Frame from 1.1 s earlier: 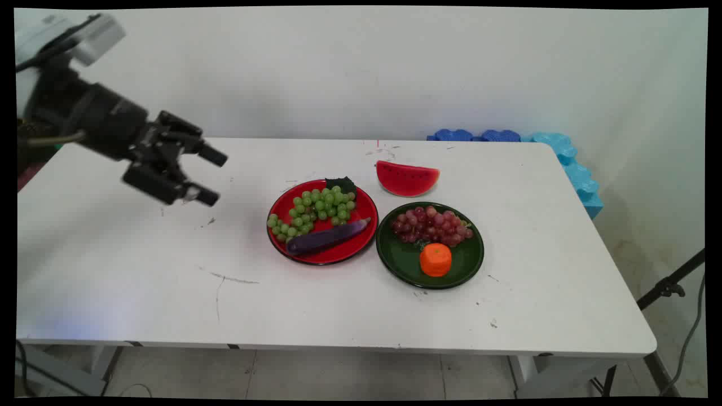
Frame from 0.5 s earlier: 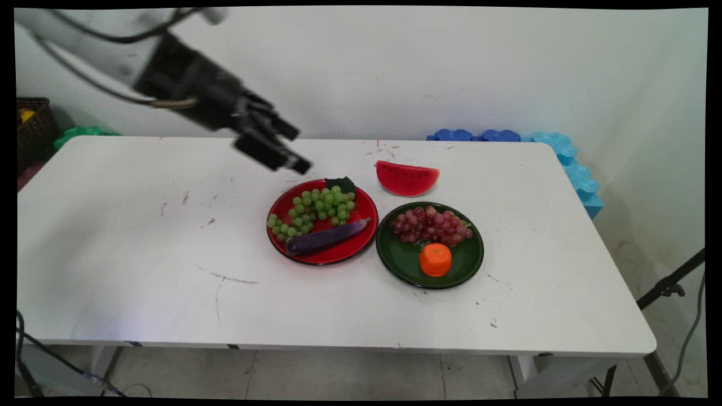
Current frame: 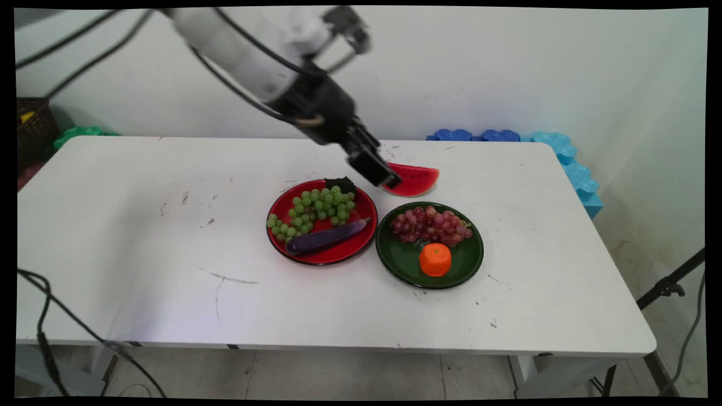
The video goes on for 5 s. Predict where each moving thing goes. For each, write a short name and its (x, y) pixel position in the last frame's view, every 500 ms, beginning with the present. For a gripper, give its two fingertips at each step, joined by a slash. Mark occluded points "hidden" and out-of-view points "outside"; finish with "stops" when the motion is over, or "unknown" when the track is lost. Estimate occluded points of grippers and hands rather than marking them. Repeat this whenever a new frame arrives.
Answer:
orange fruit: (435, 259) (435, 259) (435, 259) (435, 259) (435, 259) (437, 262) (444, 251) (443, 230) (405, 233) (380, 245) (365, 262)
black two-finger gripper: (396, 183)/(378, 150) (425, 211)/(411, 183) (437, 234)/(425, 206) (442, 253)/(429, 223) (447, 272)/(433, 241) (445, 271)/(439, 253) (452, 259)/(446, 242) (451, 236)/(449, 220) (407, 238)/(413, 221) (377, 251)/(388, 236) (359, 270)/(375, 255)

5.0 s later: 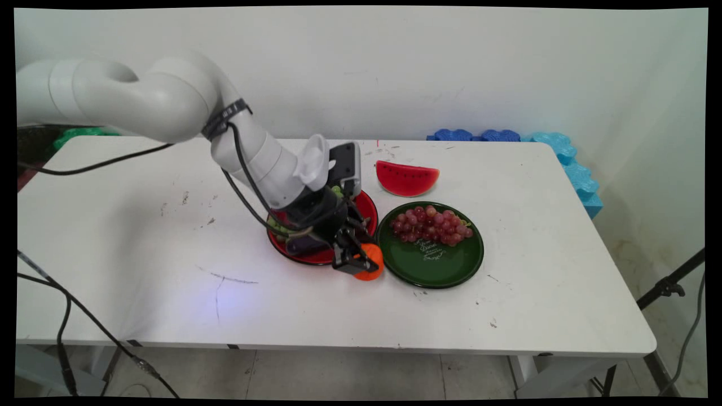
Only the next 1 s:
orange fruit: (365, 262) (362, 270) (362, 277)
black two-finger gripper: (359, 270)/(375, 255) (354, 278)/(370, 264) (354, 286)/(370, 273)

